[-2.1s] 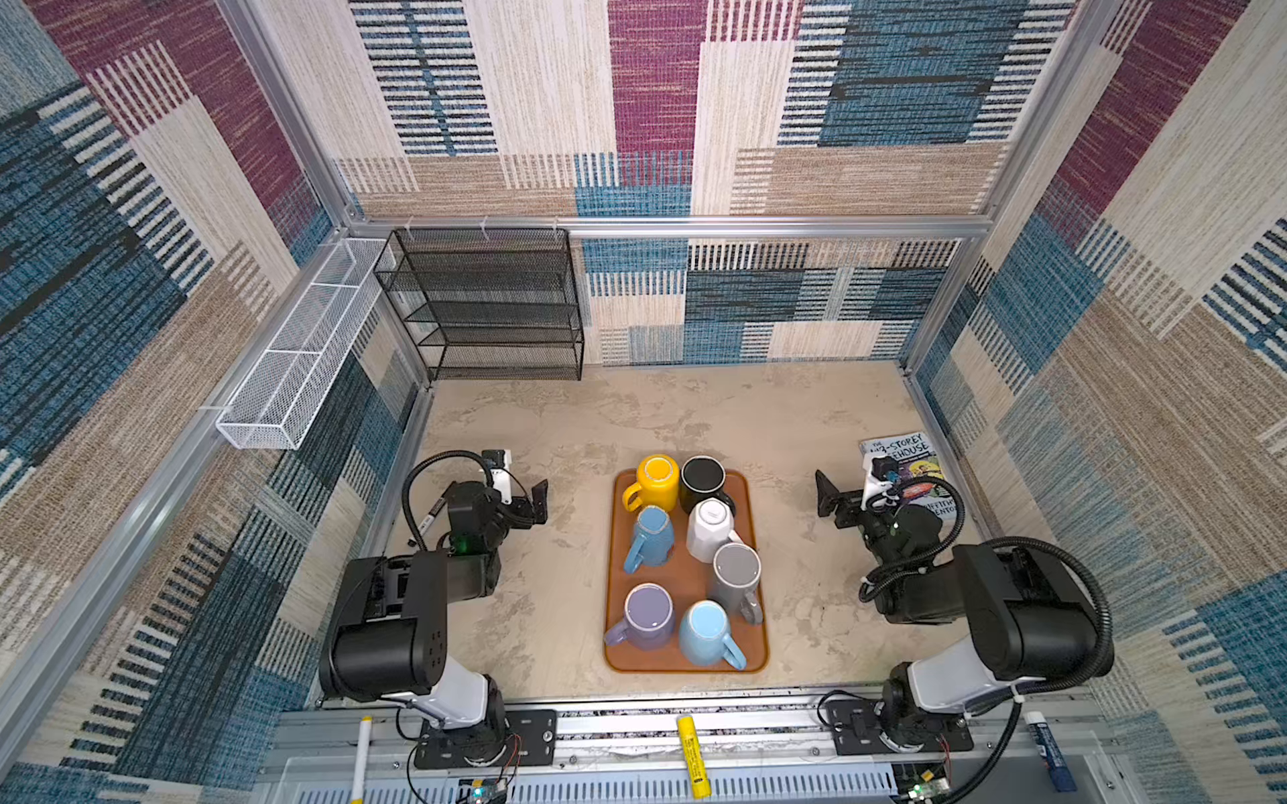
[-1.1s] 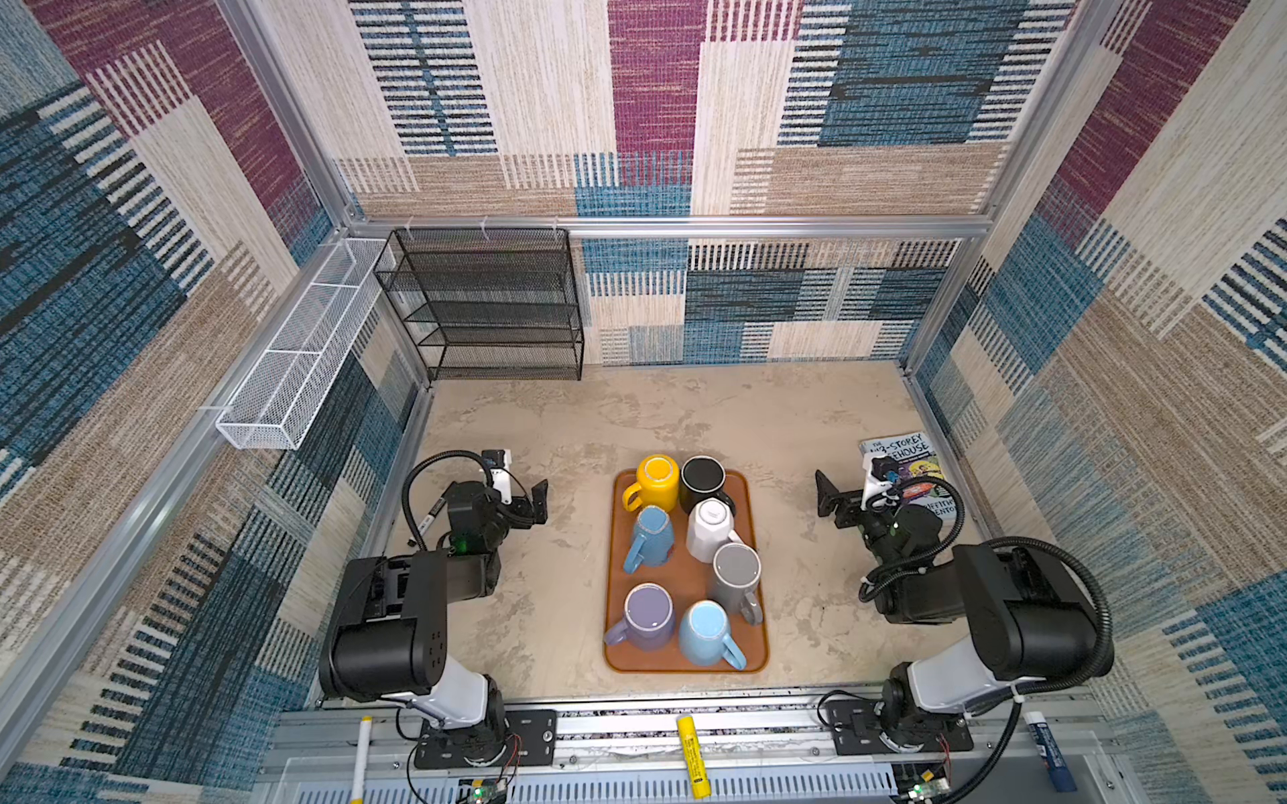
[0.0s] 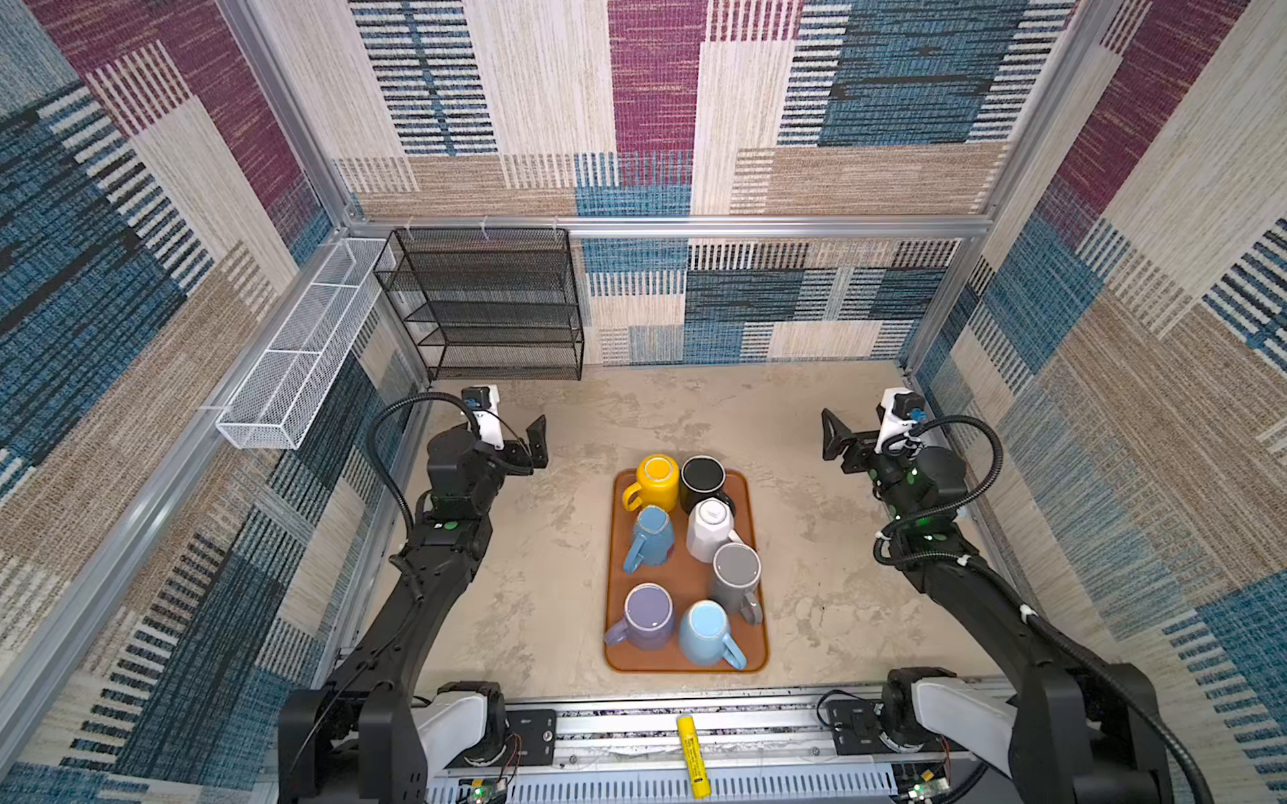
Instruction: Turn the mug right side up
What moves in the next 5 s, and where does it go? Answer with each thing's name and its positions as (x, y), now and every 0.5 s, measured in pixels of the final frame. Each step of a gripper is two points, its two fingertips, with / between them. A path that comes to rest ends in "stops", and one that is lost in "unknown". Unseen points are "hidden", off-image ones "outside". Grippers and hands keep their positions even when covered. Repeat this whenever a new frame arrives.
blue floral mug: (651, 535) (651, 535) (651, 535) (651, 535) (651, 535) (651, 535) (652, 535) (653, 535) (652, 526) (661, 504) (678, 480)
robot's left gripper: (489, 420)/(542, 421) (547, 447)/(594, 448) (587, 507)/(628, 515) (618, 534)/(653, 547) (623, 536)/(652, 551) (631, 543)/(651, 555) (639, 550)/(648, 555) (638, 551)/(644, 555) (632, 542)/(638, 546) (642, 521)/(649, 525) (661, 502)/(667, 505)
robot's right gripper: (826, 412)/(878, 407) (789, 449)/(831, 444) (778, 471)/(818, 471) (776, 475)/(816, 477) (776, 475)/(817, 477) (780, 475)/(821, 477) (782, 478)/(823, 480) (783, 477)/(825, 479) (782, 478)/(824, 479) (774, 475)/(811, 475) (762, 480)/(786, 470)

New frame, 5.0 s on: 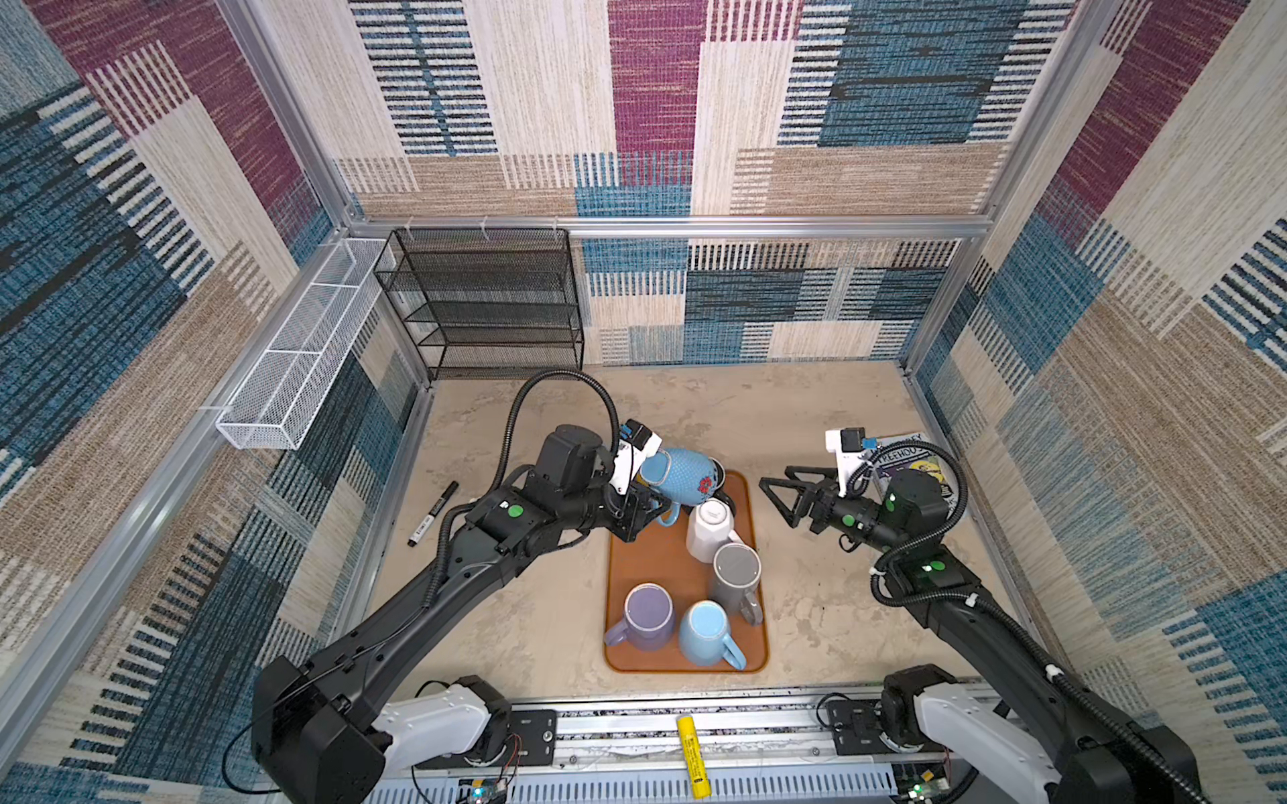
blue floral mug: (680, 478) (698, 442) (714, 429) (717, 427) (715, 425) (714, 422) (715, 420) (714, 418) (707, 414) (698, 410) (698, 404)
robot's left gripper: (662, 500)/(668, 504) (686, 466)/(690, 469) (704, 453)/(706, 458) (705, 455)/(706, 461) (704, 449)/(705, 455) (705, 449)/(707, 456) (708, 449)/(709, 456) (707, 445)/(711, 458) (699, 441)/(711, 468) (685, 449)/(702, 475) (663, 459)/(687, 480)
robot's right gripper: (761, 482)/(784, 471) (750, 495)/(759, 474) (721, 484)/(720, 462) (722, 474)/(720, 454) (718, 469)/(714, 450) (717, 460)/(714, 448) (716, 454)/(715, 449) (717, 453)/(716, 447) (713, 450)/(712, 446) (707, 446)/(708, 442) (705, 439)/(707, 436)

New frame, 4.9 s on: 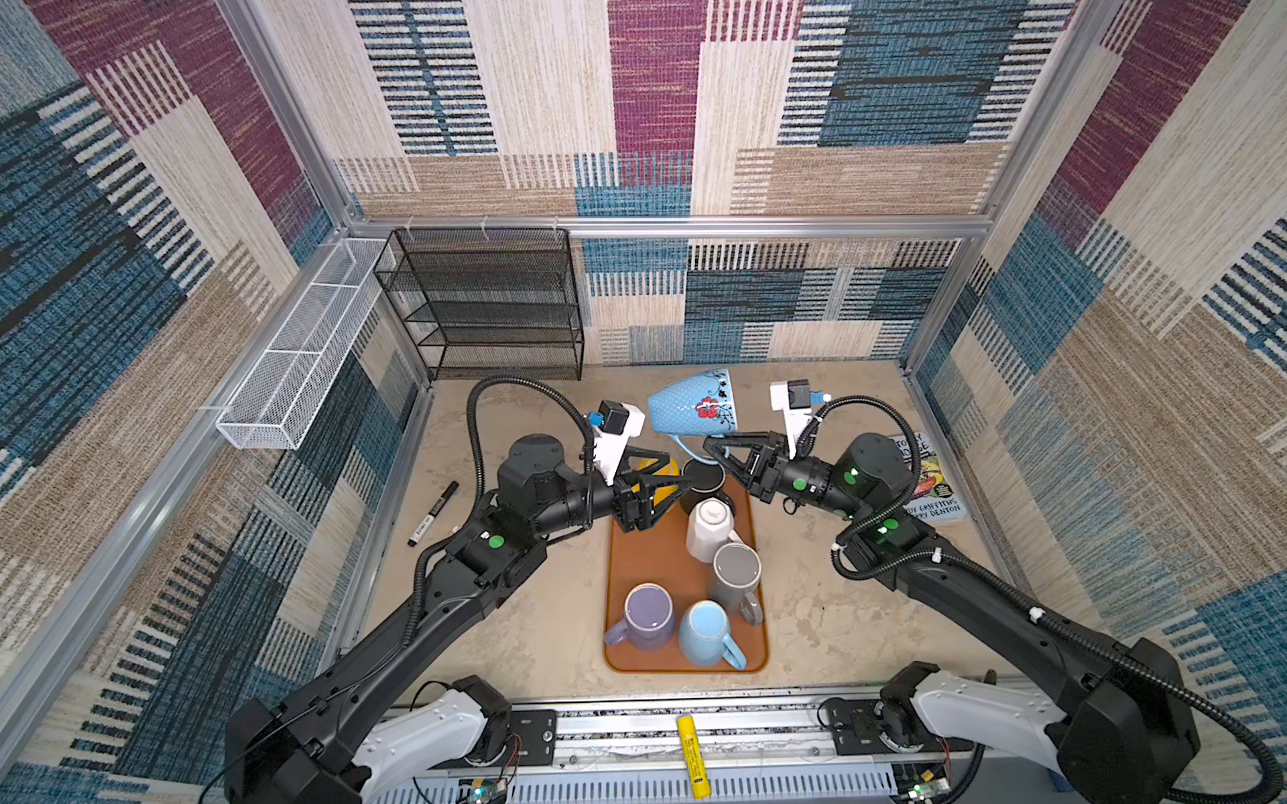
blue floral mug: (694, 408) (711, 393) (751, 370) (786, 359) (813, 367) (824, 383) (826, 395) stops
robot's left gripper: (670, 458)/(691, 481) (645, 460)/(673, 478) (612, 458)/(643, 472) (595, 458)/(629, 470) (589, 458)/(624, 469) (589, 459)/(623, 469) (586, 466)/(620, 476) stops
robot's right gripper: (706, 442)/(707, 439) (719, 424)/(723, 422) (755, 399)/(760, 398) (788, 379)/(795, 379) (815, 383)/(822, 383) (824, 391)/(832, 392) (827, 402)/(834, 402) (827, 410)/(835, 410) (829, 413)/(836, 413) (827, 414)/(840, 414) (830, 410)/(846, 410)

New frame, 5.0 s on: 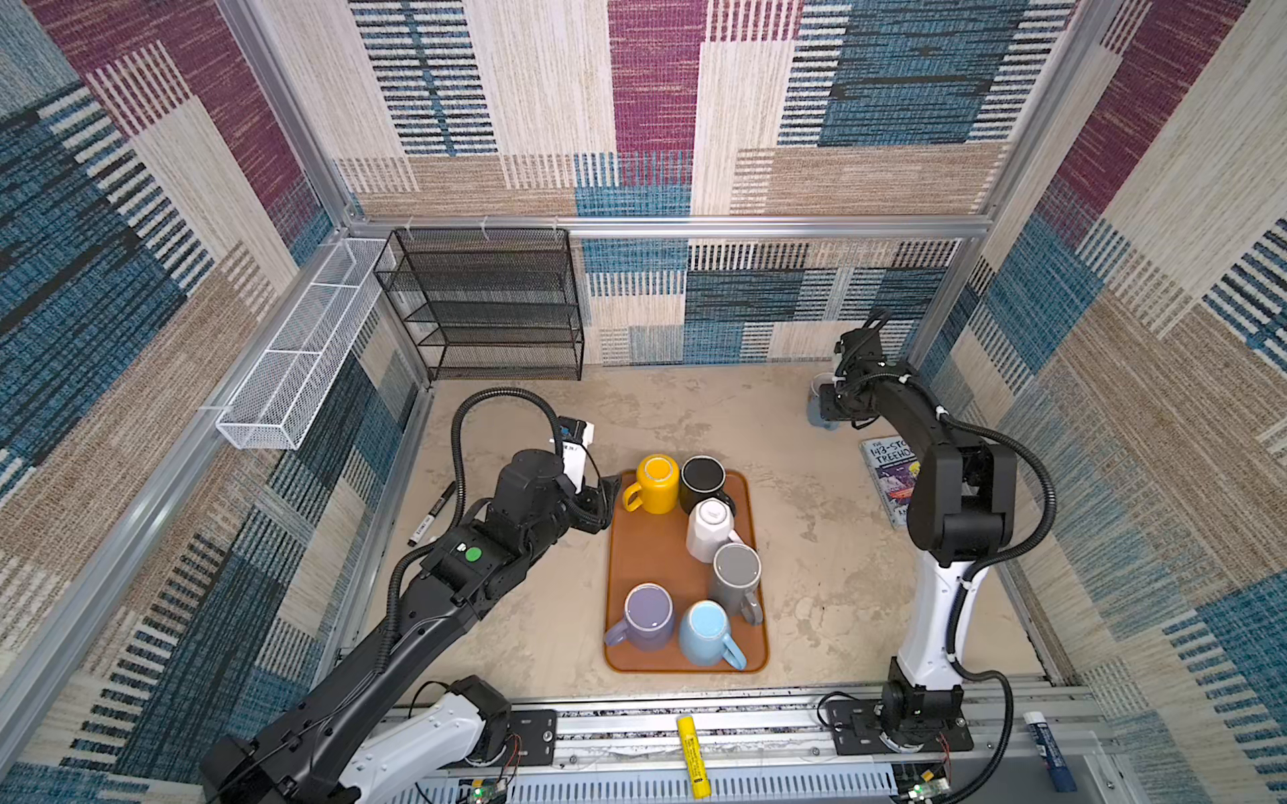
robot's left gripper: (583, 470)/(620, 480) (588, 475)/(624, 485) (592, 476)/(625, 484) (597, 481)/(628, 489) (611, 488)/(638, 501) (620, 484)/(643, 501) (625, 490)/(643, 506) (627, 495)/(638, 505) stops
robot's right gripper: (830, 410)/(846, 410) (829, 411)/(845, 411) (793, 434)/(805, 434) (765, 462)/(775, 461) (769, 477)/(779, 476) (773, 481)/(783, 480) stops

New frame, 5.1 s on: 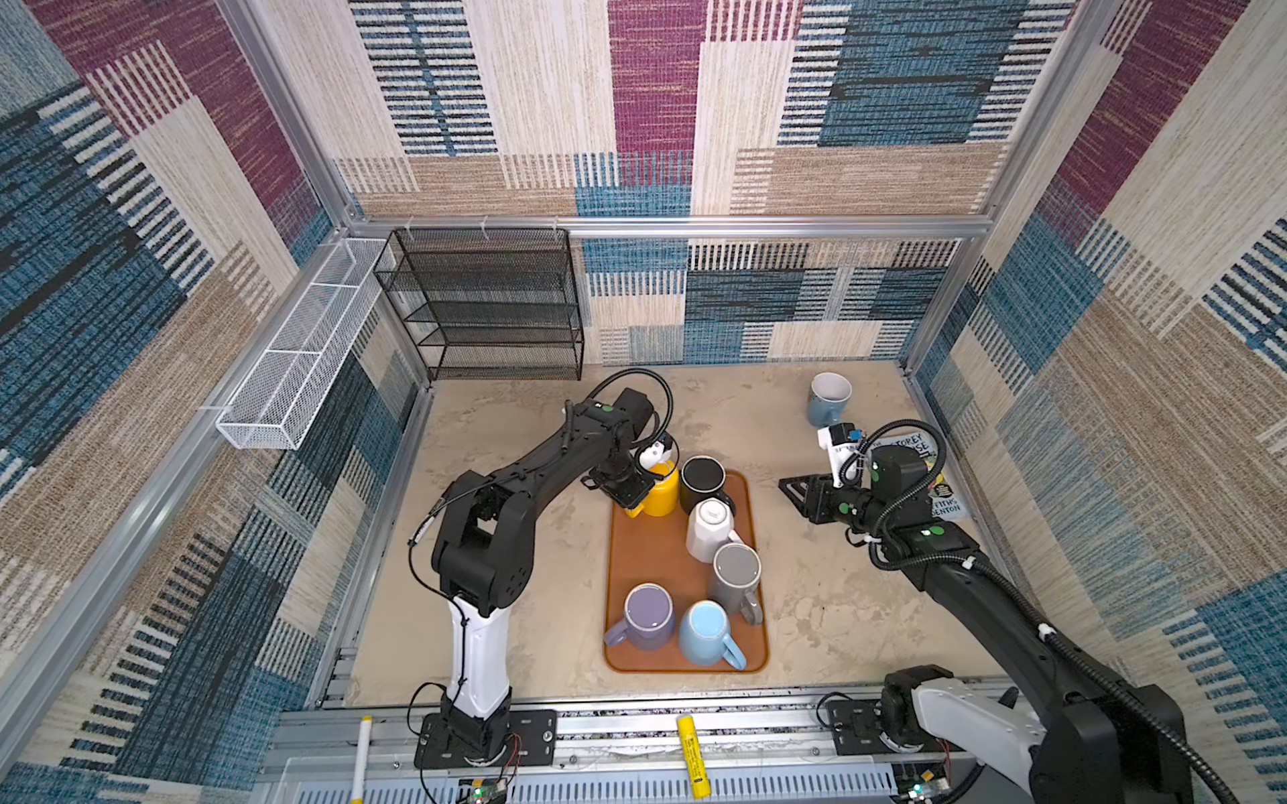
yellow mug: (656, 486) (652, 492) (654, 492) (654, 492) (654, 492) (654, 490) (651, 486) (644, 475) (653, 452) (673, 423) (685, 404)
robot's left gripper: (631, 503)/(636, 507) (624, 505)/(636, 515) (625, 510)/(636, 519) (628, 508)/(637, 515) (629, 505)/(637, 512) (629, 507)/(636, 512) (632, 506)/(636, 510) (624, 500)/(629, 503) (640, 481)/(646, 483) (664, 455)/(668, 456) (682, 438)/(685, 440)
robot's right gripper: (780, 483)/(791, 483) (781, 481)/(793, 480) (783, 481)/(795, 480) (785, 482)/(797, 481) (785, 483)/(798, 482) (786, 484)/(799, 483) (787, 484)/(799, 483) (783, 482)/(796, 481) (766, 463)/(775, 461) (733, 458)/(740, 453) (718, 445)/(722, 436)

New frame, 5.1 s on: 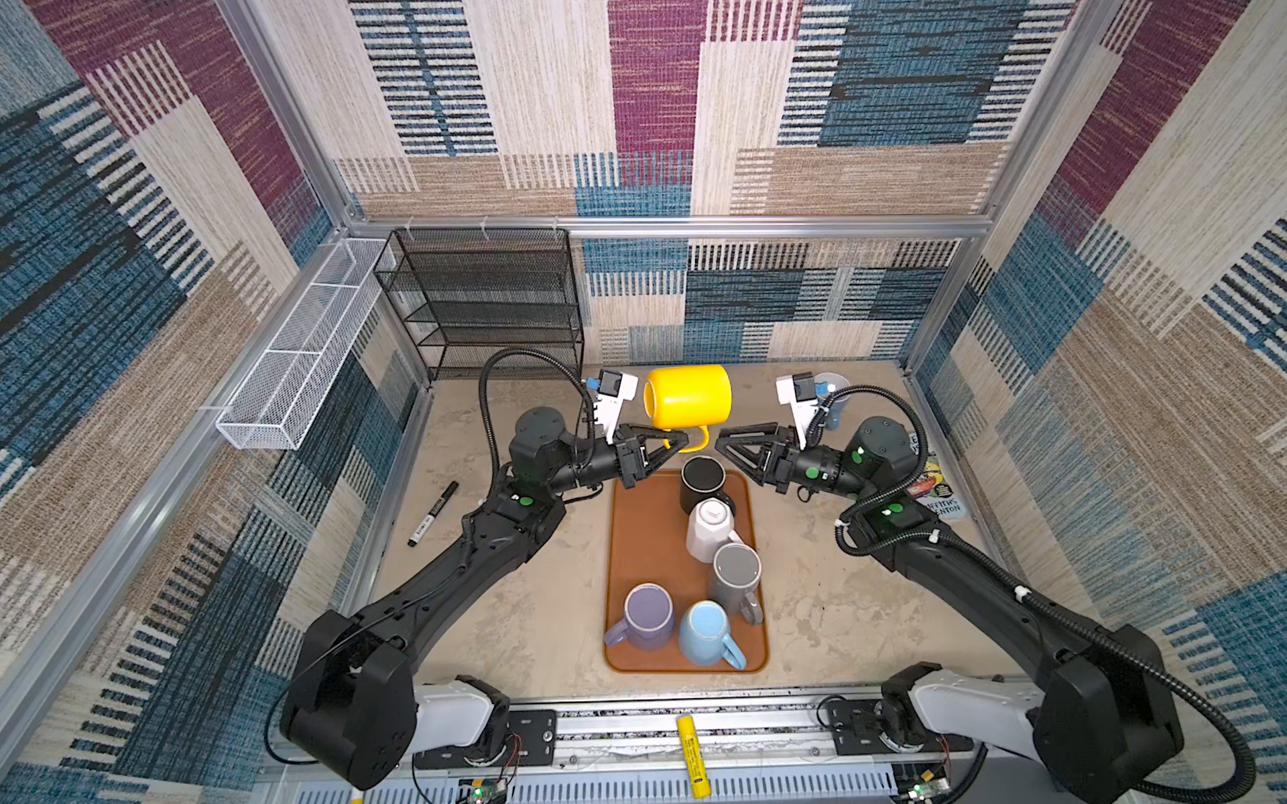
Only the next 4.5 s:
yellow mug: (688, 400) (700, 399) (705, 398) (706, 394) (706, 394) (707, 391) (713, 382) (728, 363) (743, 344) (766, 354)
robot's left gripper: (684, 436)/(687, 438) (696, 437)/(698, 440) (706, 435)/(708, 438) (710, 432)/(711, 435) (710, 432)/(711, 435) (706, 430)/(712, 446) (699, 436)/(710, 454) (665, 445)/(685, 461) (645, 454)/(669, 469) (642, 455)/(665, 470)
robot's right gripper: (717, 444)/(720, 435) (709, 436)/(710, 428) (709, 432)/(709, 425) (713, 426)/(713, 422) (714, 426)/(714, 421) (716, 422)/(716, 418) (719, 418)/(719, 414) (725, 394)/(728, 390) (749, 370)/(754, 369) (773, 377)/(780, 377)

